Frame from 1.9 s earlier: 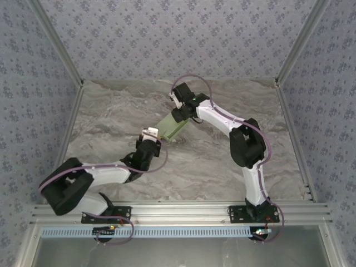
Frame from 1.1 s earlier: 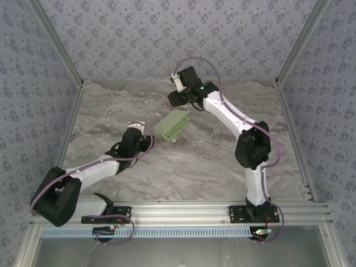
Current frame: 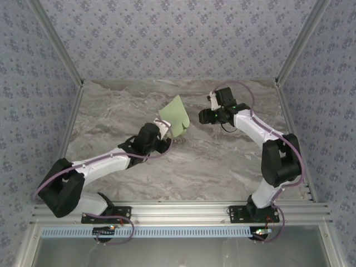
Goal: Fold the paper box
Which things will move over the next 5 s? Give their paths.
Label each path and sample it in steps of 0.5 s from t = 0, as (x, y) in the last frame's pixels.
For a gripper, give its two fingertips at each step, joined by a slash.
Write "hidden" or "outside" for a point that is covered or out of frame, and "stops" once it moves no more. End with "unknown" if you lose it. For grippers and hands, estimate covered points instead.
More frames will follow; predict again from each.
green paper box: (175, 117) (172, 119) (173, 122) (172, 125) (171, 126) (170, 125) (166, 121) (168, 121) (176, 126) stops
robot's left gripper: (158, 131)/(170, 138) (149, 123)/(163, 128) (150, 124)/(164, 130) (150, 110)/(164, 118) (137, 114)/(152, 119) (135, 117)/(150, 122) (134, 117)/(149, 122) (132, 123)/(145, 126) (147, 117)/(157, 123) (158, 117)/(161, 120) (160, 118)/(160, 118)
robot's right gripper: (201, 118)/(212, 117) (186, 123)/(193, 122) (187, 127)/(194, 126) (191, 125)/(200, 122) (183, 122)/(192, 116) (181, 118)/(186, 114) (181, 113)/(182, 112) (184, 113)/(185, 113) (193, 118)/(194, 117) stops

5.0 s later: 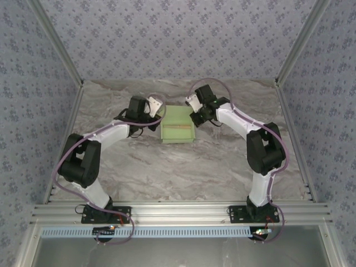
green paper box: (177, 124) (177, 124) (179, 128) (180, 130) (180, 131) (178, 133) stops
robot's left gripper: (160, 118)/(160, 118) (160, 119)/(160, 119) (161, 124)/(161, 124) (163, 128)/(163, 128) (163, 130)/(163, 130) (162, 132)/(162, 132) (161, 134)/(162, 134) (158, 136)/(164, 136) (158, 135)/(167, 135) (140, 122)/(149, 122) (143, 133)/(153, 135)
robot's right gripper: (195, 118)/(195, 118) (191, 119)/(192, 119) (191, 120)/(191, 120) (192, 122)/(192, 122) (192, 124)/(192, 124) (192, 127)/(192, 127) stops

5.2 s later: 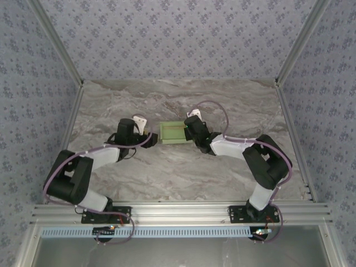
robot's left gripper: (146, 133)/(156, 135) (155, 123)/(161, 125) (163, 122)/(163, 122) (167, 121)/(167, 121) (167, 125)/(167, 125) (165, 129)/(165, 129) (164, 130)/(164, 130) (164, 131)/(164, 131) (164, 133)/(164, 133) (163, 133)/(164, 133) (160, 134)/(164, 135)

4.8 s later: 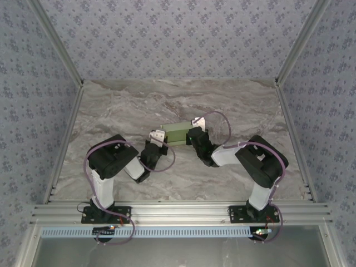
robot's left gripper: (161, 134)/(164, 134) (159, 135)/(165, 137) (150, 127)/(158, 129) (148, 109)/(158, 110) (160, 119)/(169, 121) (162, 124)/(169, 126) (164, 126)/(171, 129) stops
robot's right gripper: (193, 129)/(194, 129) (193, 129)/(194, 129) (193, 129)/(194, 129) (193, 129)/(194, 129) (193, 128)/(194, 128) (193, 128)/(194, 128) (193, 133)/(197, 132) (191, 136)/(199, 134) (188, 142)/(199, 137) (194, 127)/(204, 125) (191, 130)/(197, 130)

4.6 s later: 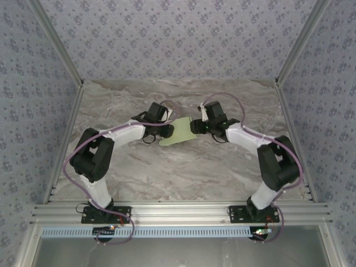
robot's left gripper: (164, 129)/(171, 131) (163, 129)/(170, 131) (157, 111)/(167, 114) (163, 121)/(171, 123) (166, 127)/(172, 126) (166, 128)/(172, 126) (173, 131)/(178, 129) (173, 132)/(178, 130) (153, 132)/(163, 132) (169, 136)/(180, 145) (174, 135)/(184, 143)
robot's right gripper: (193, 126)/(203, 125) (190, 130)/(196, 129) (190, 127)/(195, 126) (189, 117)/(198, 116) (194, 130)/(201, 131) (191, 129)/(192, 129) (188, 126)/(188, 126) (182, 127)/(182, 127) stops

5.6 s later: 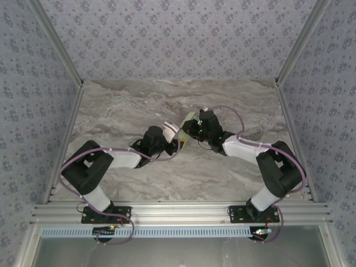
robot's left gripper: (177, 135)/(183, 140) (171, 132)/(175, 137) (171, 134)/(174, 140) (173, 138)/(175, 143) (173, 138)/(175, 143) (173, 138)/(175, 143) (172, 138)/(175, 143) (172, 138)/(175, 143) (172, 137)/(175, 143) (173, 136)/(175, 142) (178, 136)/(179, 142)
robot's right gripper: (184, 126)/(185, 127) (197, 116)/(204, 115) (204, 125)/(209, 118) (200, 123)/(203, 118) (198, 124)/(199, 121) (197, 121)/(197, 120) (196, 121)/(196, 121) (196, 121)/(196, 120) (196, 121)/(197, 121) (198, 121)/(198, 121) (205, 125)/(205, 125)

